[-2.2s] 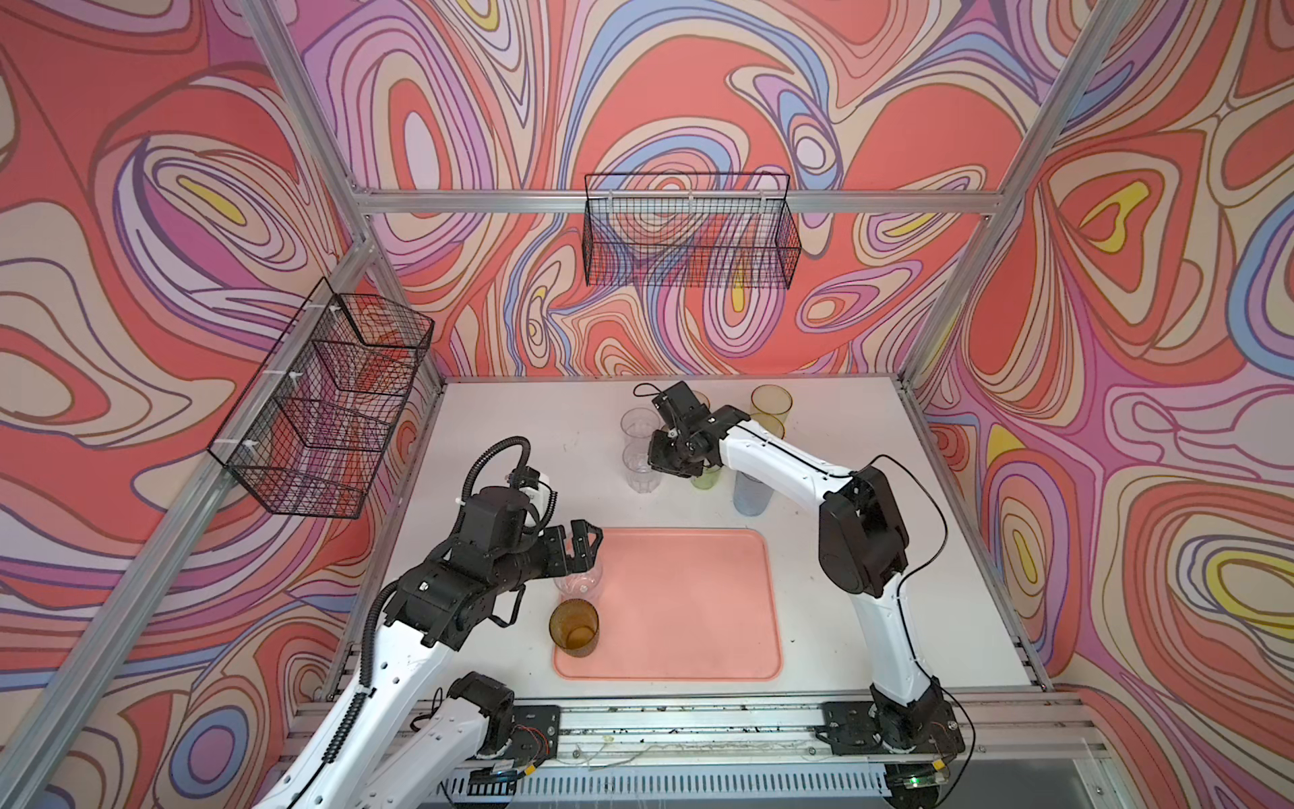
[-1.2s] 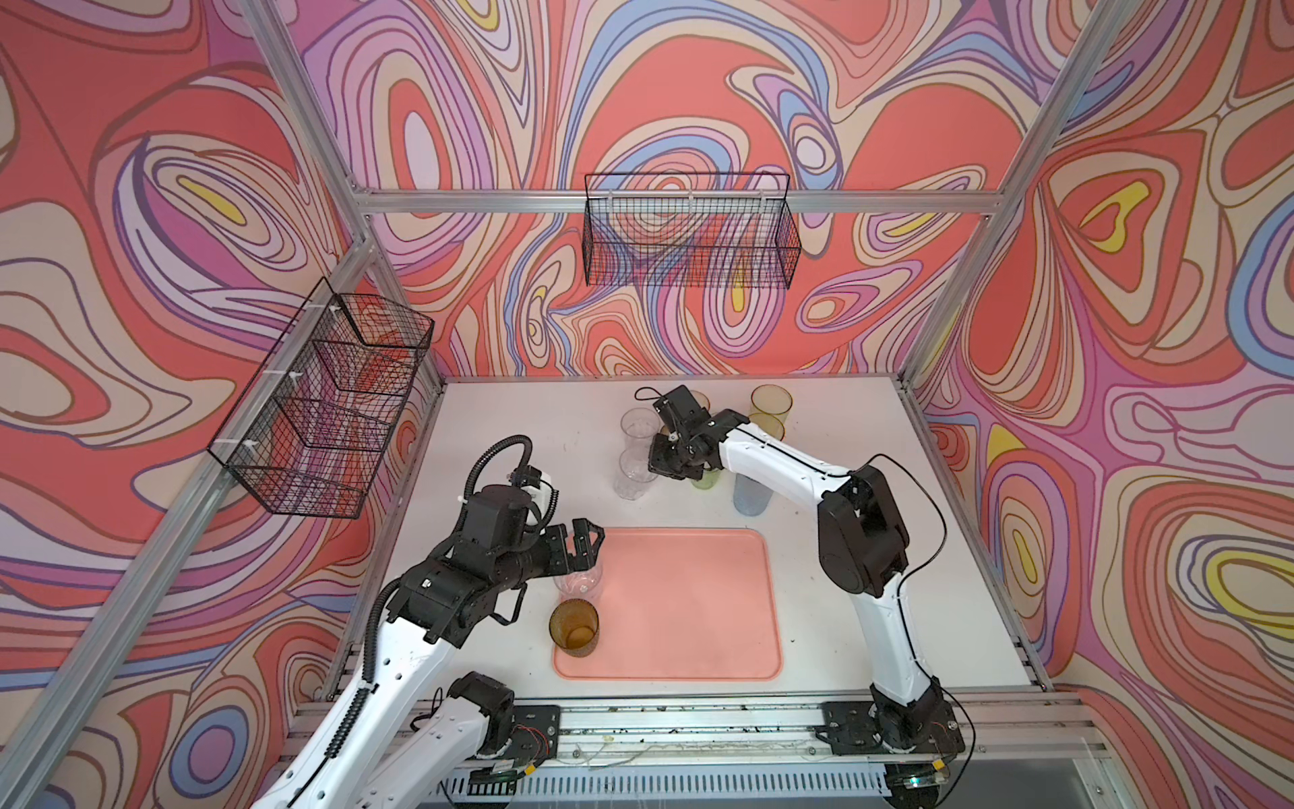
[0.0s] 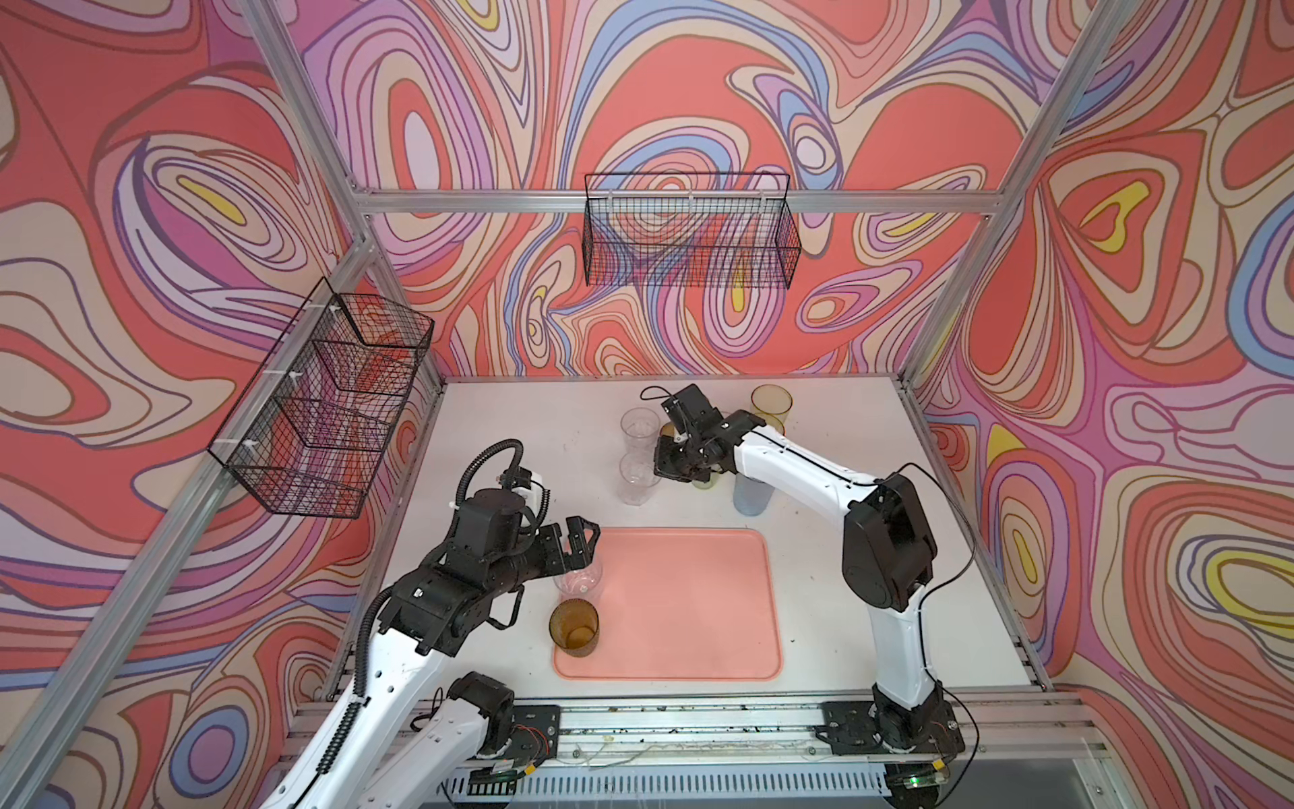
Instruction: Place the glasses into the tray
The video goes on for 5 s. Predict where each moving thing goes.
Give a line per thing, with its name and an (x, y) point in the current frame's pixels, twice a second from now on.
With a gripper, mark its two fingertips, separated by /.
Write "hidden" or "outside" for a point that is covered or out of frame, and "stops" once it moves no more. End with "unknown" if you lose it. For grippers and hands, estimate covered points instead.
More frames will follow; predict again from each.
clear glass: (637, 477) (643, 487) (638, 531) (634, 575) (630, 605) (629, 616) stops
robot's left gripper: (549, 540)/(598, 530) (547, 543)/(597, 532) (545, 545)/(594, 533) (545, 546)/(593, 533) (545, 546)/(595, 533) (546, 546)/(595, 532) (547, 546)/(596, 533) (547, 546)/(596, 533) (547, 541)/(597, 526) (553, 524)/(603, 508) (559, 511)/(609, 495)
robot's right gripper: (661, 470)/(661, 470) (666, 479)/(666, 479) (671, 507)/(671, 507) (660, 560)/(660, 560) (658, 599)/(658, 599) (657, 612)/(657, 612) (650, 614)/(650, 614) (635, 606)/(664, 595) (631, 573)/(681, 558) (649, 505)/(697, 496) (653, 495)/(700, 487)

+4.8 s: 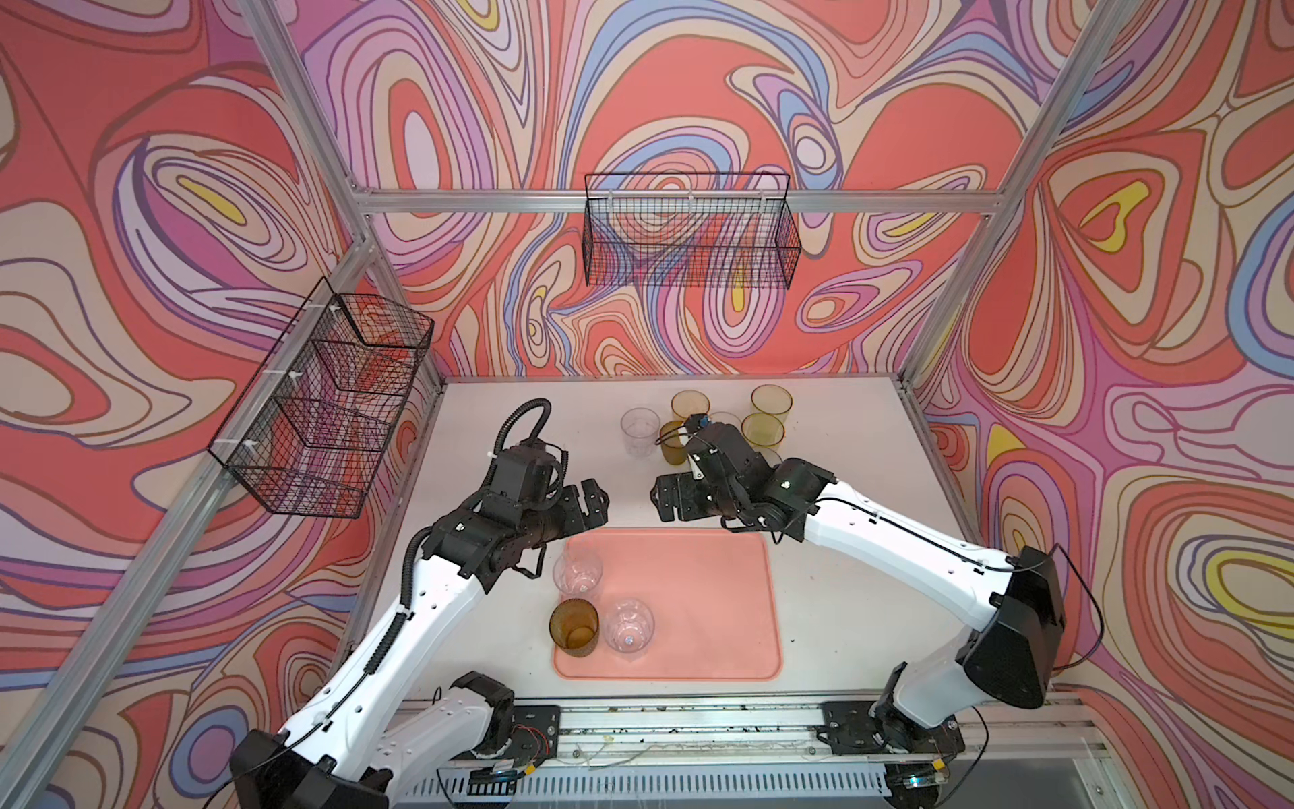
clear glass: (641, 431) (641, 431) (641, 431) (641, 431) (641, 431) (641, 431) (641, 431) (640, 431) (637, 433) (629, 437) (615, 425)
robot's left gripper: (557, 515)/(607, 499) (569, 499)/(617, 482) (579, 461)/(625, 444) (586, 447)/(629, 430) (599, 430)/(631, 417) (607, 429)/(631, 419) (612, 430)/(632, 422) (616, 437)/(630, 431) (619, 437)/(621, 436) (611, 443)/(613, 442) (595, 429)/(598, 428)
robot's right gripper: (652, 496)/(699, 488) (667, 478)/(713, 473) (678, 491)/(724, 486) (687, 487)/(734, 481) (703, 481)/(752, 476) (710, 487)/(759, 486) (711, 491)/(760, 491) (712, 491)/(760, 492) (711, 494)/(759, 495) (705, 494)/(752, 497) (693, 503)/(735, 507)

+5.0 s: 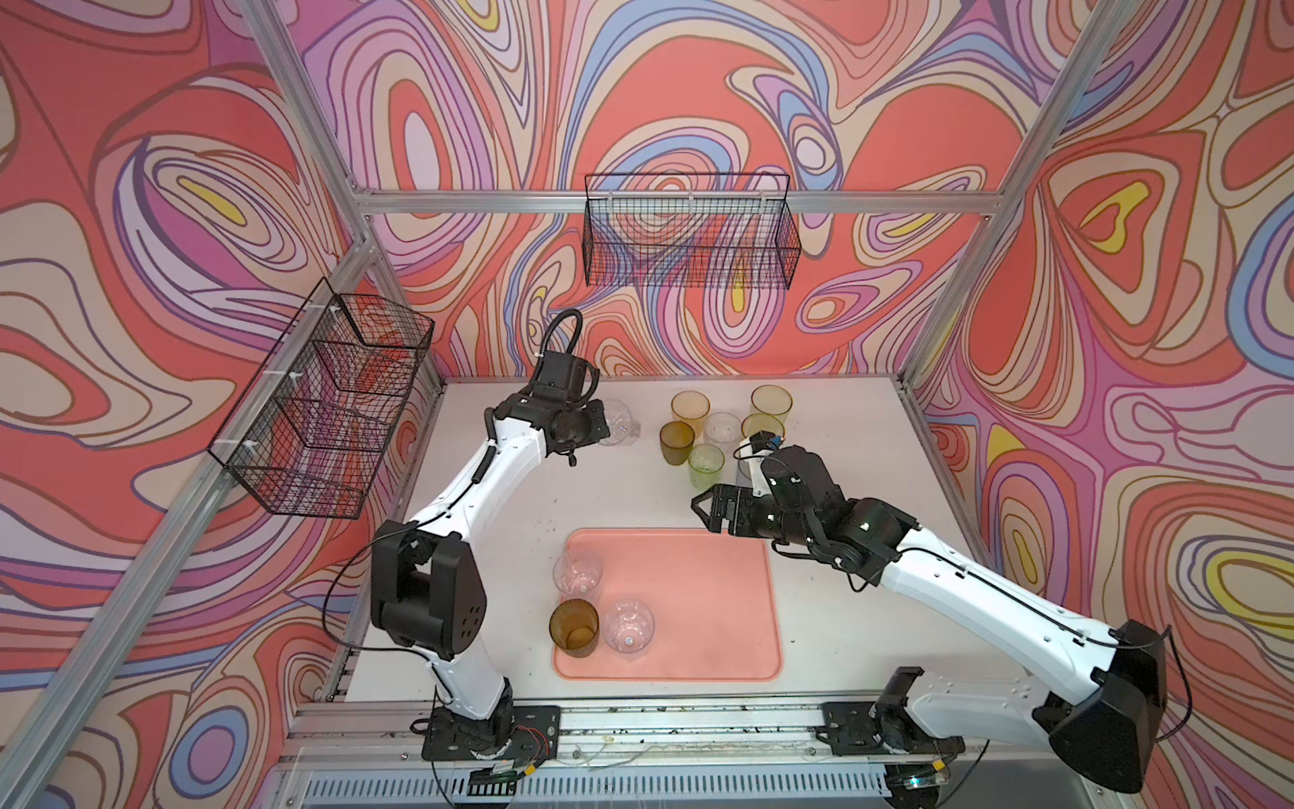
clear glass: (615, 425) (594, 457) (594, 493) (597, 510) (600, 523) (608, 531) (616, 538) (620, 543) (621, 547) stops
robot's left gripper: (595, 429)/(598, 428) (572, 461)/(575, 460) (569, 494)/(572, 493) (573, 510)/(576, 510) (572, 524)/(575, 524) (581, 531)/(584, 531) (591, 537)/(594, 537) (596, 541)/(599, 542) (599, 545)/(602, 545) stops
robot's right gripper: (693, 503)/(735, 507) (696, 498)/(734, 505) (697, 510)/(734, 520) (697, 509)/(733, 519) (697, 511)/(731, 522) (701, 515)/(733, 526) (705, 518)/(736, 529) (710, 523)/(740, 535) stops

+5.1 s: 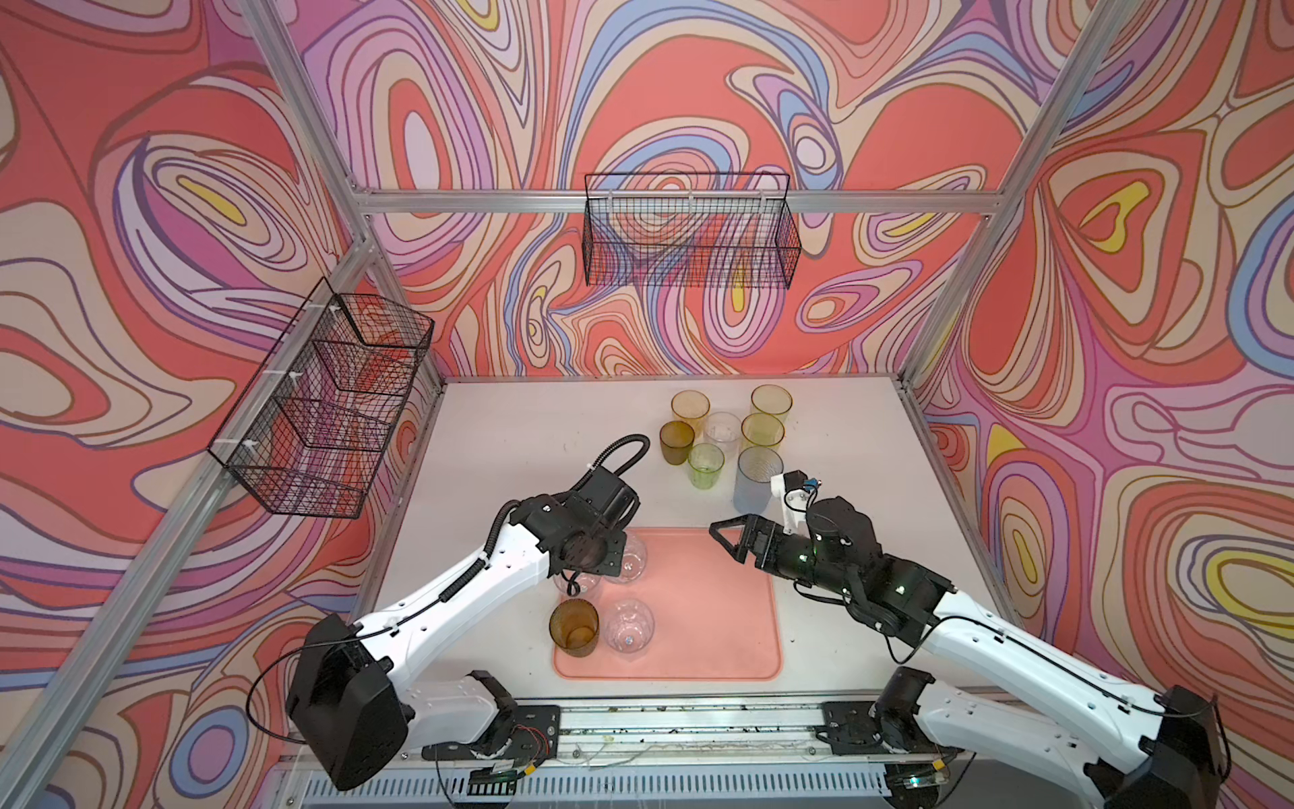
robot's left gripper: (601, 555)/(604, 555) (603, 559)/(606, 560) (606, 561)/(609, 561) (607, 562)/(610, 563) (610, 564)/(613, 564) (611, 562)/(614, 563) (609, 561)/(619, 563) (606, 549)/(627, 554) (601, 525)/(634, 536) (590, 501)/(643, 522) (594, 511)/(645, 535)
robot's right gripper: (711, 528)/(742, 540) (712, 530)/(742, 543) (712, 529)/(743, 542) (711, 529)/(743, 543) (712, 531)/(744, 544) (712, 532)/(745, 546) (709, 535)/(743, 549) (710, 536)/(744, 549) (710, 533)/(745, 547) (713, 533)/(749, 546) (710, 493)/(754, 501)

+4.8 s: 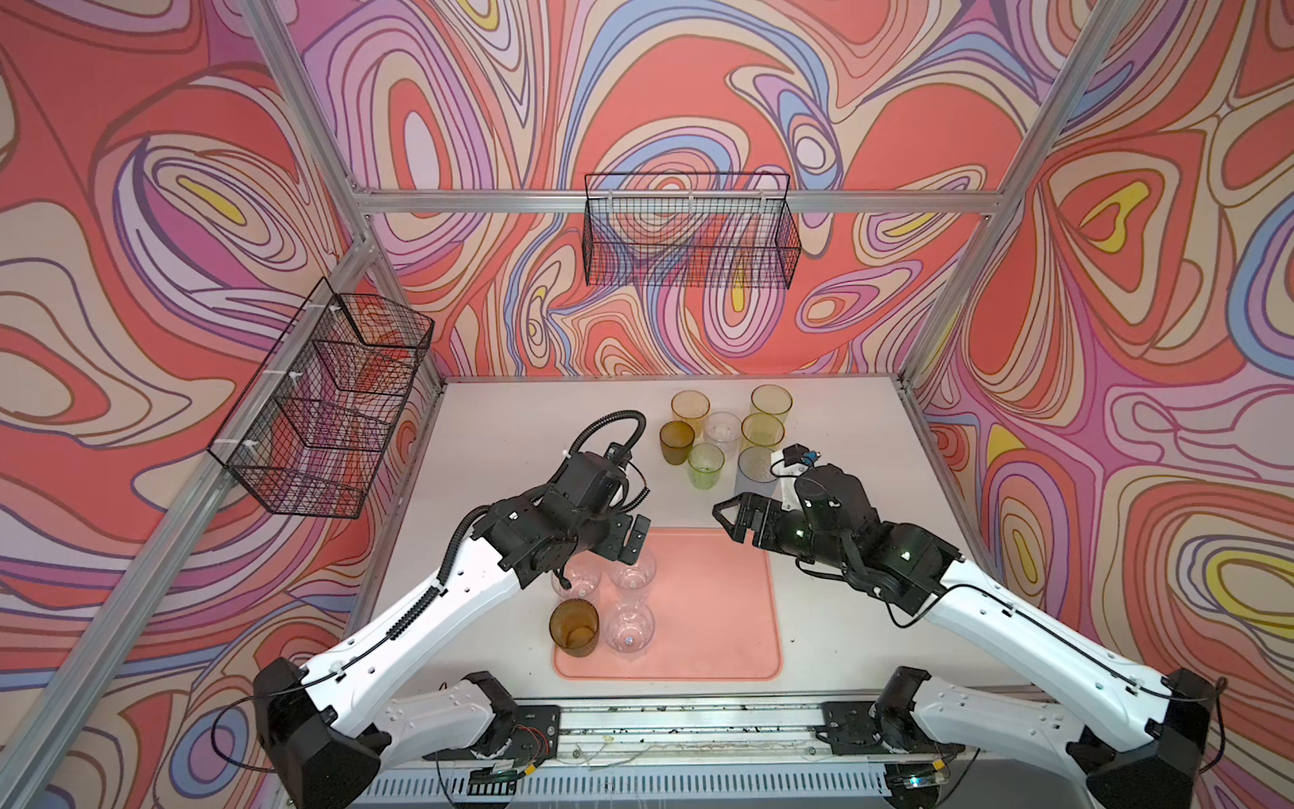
robot's right gripper: (715, 509)/(755, 520) (691, 475)/(738, 479) (675, 426)/(717, 427) (672, 443)/(698, 442) (681, 451)/(697, 450) (683, 457)/(694, 456) (686, 460)/(692, 460) (688, 466)/(689, 466) (692, 472)/(692, 472) (686, 468)/(686, 468) (675, 472)/(675, 472)

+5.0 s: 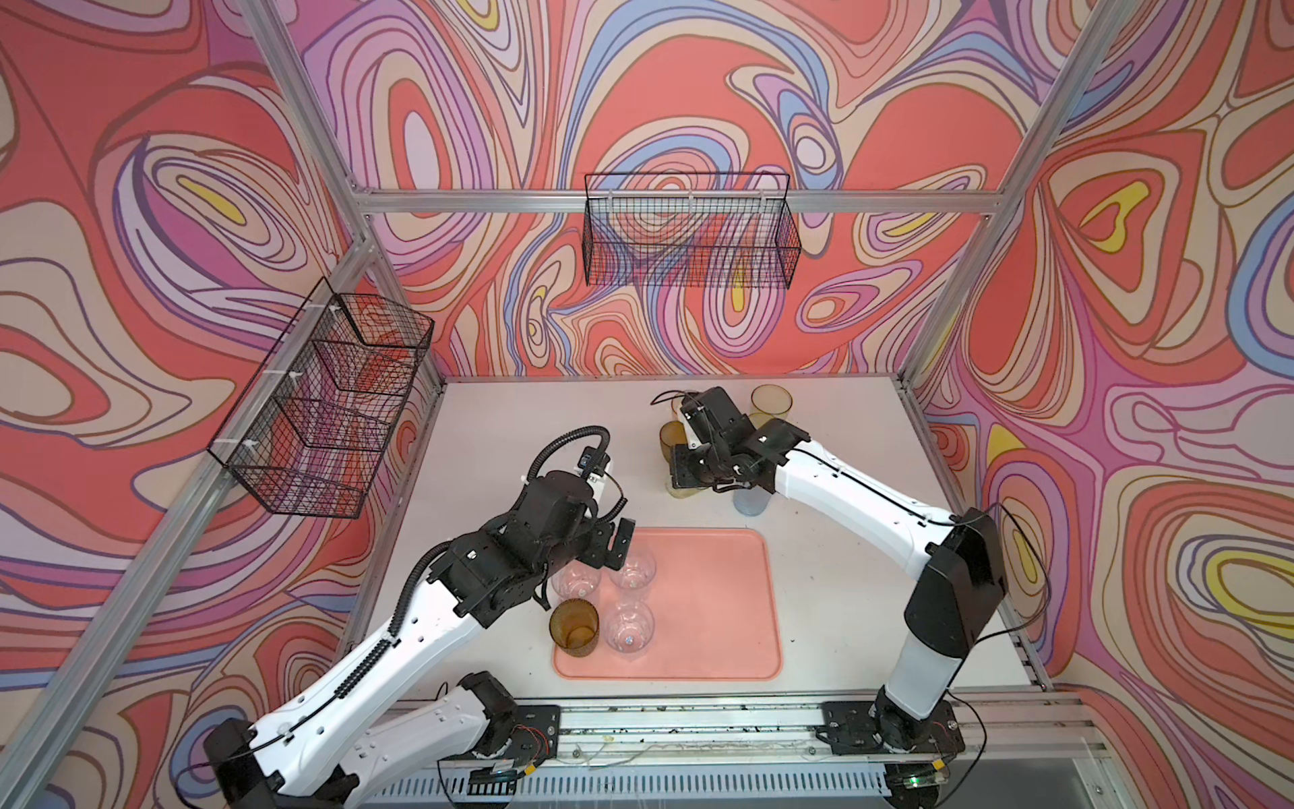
small green glass: (687, 477) (693, 500) hidden hidden hidden hidden hidden hidden hidden hidden (689, 627)
robot's left gripper: (579, 501)/(633, 525) (560, 517)/(617, 531) (545, 549)/(602, 550) (545, 557)/(601, 553) (542, 561)/(596, 557) (541, 562)/(595, 559) (542, 563)/(597, 560) (543, 561)/(598, 558) (543, 560)/(598, 558) (544, 560)/(599, 558) (553, 547)/(609, 546)
robot's right gripper: (675, 471)/(675, 471) (685, 496)/(685, 496) (690, 551)/(690, 551) (680, 603)/(680, 603) (673, 634)/(673, 634) (669, 633)/(669, 633) (663, 632)/(663, 632) (666, 632)/(671, 630) (665, 629)/(672, 627) (651, 617)/(693, 609) (669, 586)/(724, 578)

